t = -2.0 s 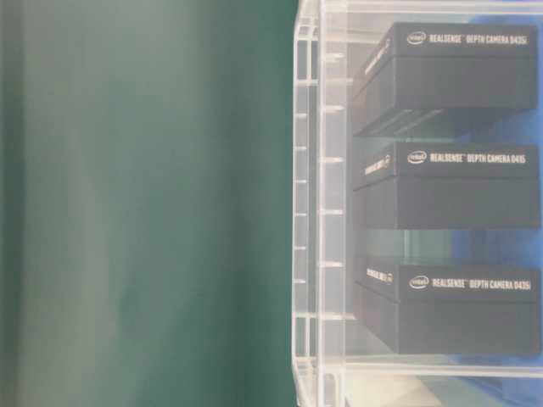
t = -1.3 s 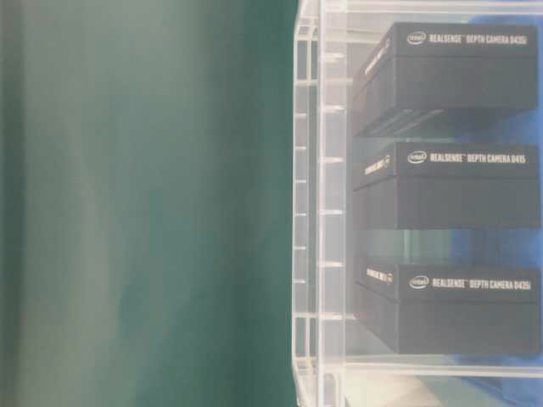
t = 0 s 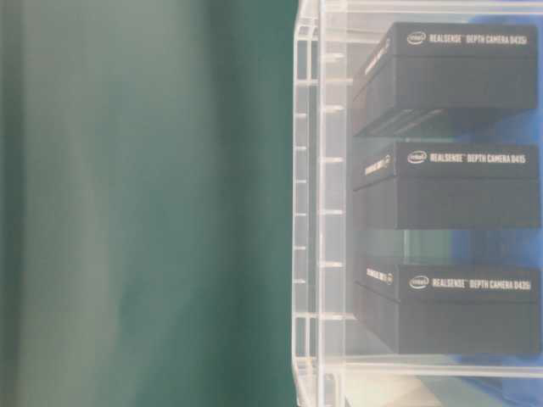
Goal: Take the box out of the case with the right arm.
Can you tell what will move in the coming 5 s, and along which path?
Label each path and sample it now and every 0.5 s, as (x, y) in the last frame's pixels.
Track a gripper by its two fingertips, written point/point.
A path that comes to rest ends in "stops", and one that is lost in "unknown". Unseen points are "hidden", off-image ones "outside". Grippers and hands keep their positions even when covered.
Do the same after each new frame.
robot's right gripper: outside outside outside outside outside outside outside outside (240, 49)/outside (246, 188)/(252, 87) (247, 256)/(257, 154)

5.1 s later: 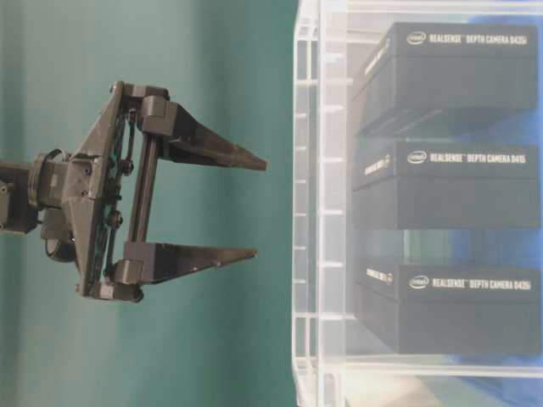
robot's right gripper: (247, 256)/(257, 155) (247, 255)/(256, 155) (250, 253)/(258, 153) (250, 253)/(258, 153) (250, 252)/(258, 152) (285, 240)/(288, 141) (339, 239)/(343, 142) (403, 240)/(403, 144) (409, 239)/(410, 142) (412, 231)/(415, 161) (412, 232)/(416, 161)

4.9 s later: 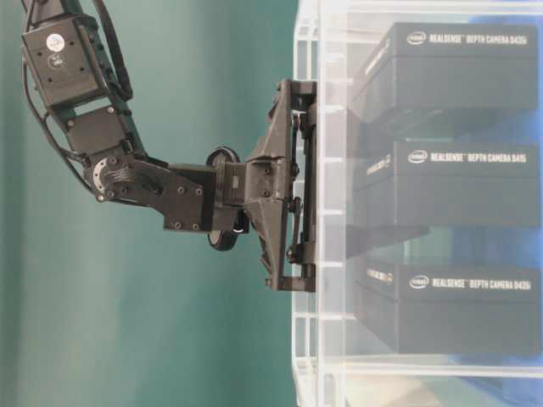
black RealSense D415 box: (451, 185) (389, 192) (269, 189) (217, 181) (209, 180) (209, 180) (209, 180) (209, 180) (209, 180) (208, 181) (193, 188)
robot's right gripper: (412, 232)/(415, 161) (368, 231)/(369, 160) (253, 228)/(253, 157) (189, 218)/(190, 148) (190, 219)/(190, 148) (189, 218)/(190, 148) (189, 219)/(190, 148) (190, 219)/(190, 148) (189, 219)/(189, 148) (187, 222)/(188, 149) (176, 236)/(178, 148)

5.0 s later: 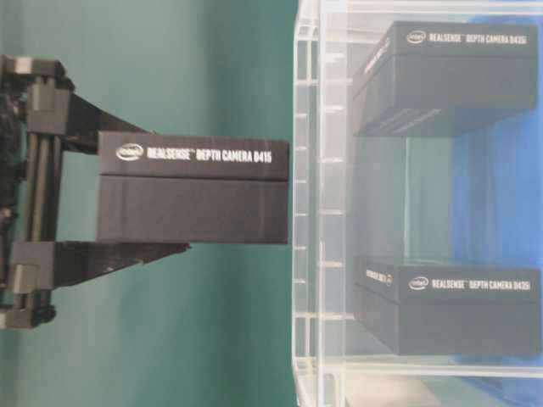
black RealSense D415 box: (193, 188) (168, 150) (156, 115) (209, 93) (404, 106) (511, 127) (518, 136) (524, 142) stops
robot's right gripper: (176, 236)/(178, 148) (158, 221)/(159, 109) (141, 206)/(144, 71) (164, 195)/(162, 61) (380, 203)/(375, 73) outside outside outside (467, 234)/(471, 52) (257, 228)/(257, 49) (262, 211)/(259, 33)

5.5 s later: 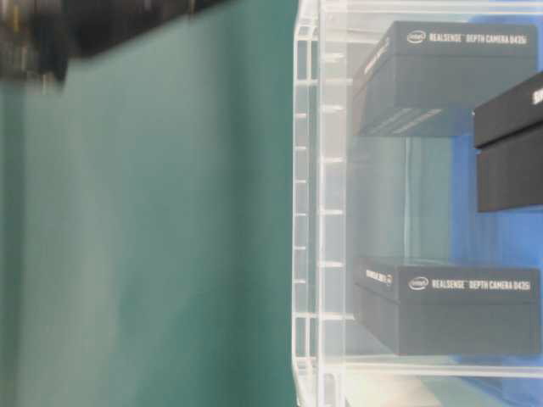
robot's right gripper: outside outside outside outside outside outside (234, 108)/(242, 11) (242, 281)/(257, 183) (245, 342)/(265, 242) (252, 359)/(277, 255) (256, 361)/(281, 257)

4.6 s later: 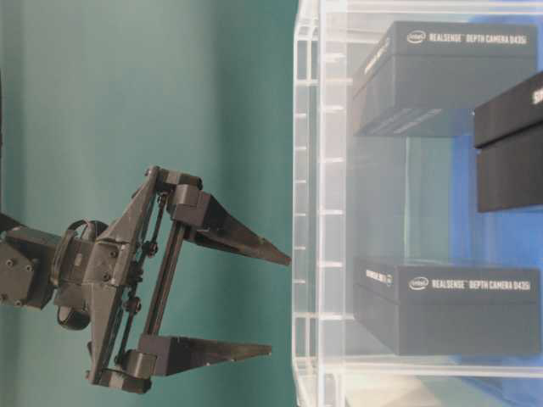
black RealSense D435i box: (450, 306) (450, 306) (450, 306) (450, 306) (450, 306) (450, 306) (449, 305) (449, 303) (448, 301) (436, 297) (420, 293)
robot's right gripper: (254, 360)/(278, 256) (259, 361)/(283, 257) (259, 361)/(283, 257) (257, 361)/(281, 257) (268, 360)/(290, 257) (310, 351)/(323, 249) (366, 346)/(380, 246) (403, 345)/(416, 246) (406, 344)/(421, 251) (407, 334)/(420, 261) (350, 325)/(359, 252)

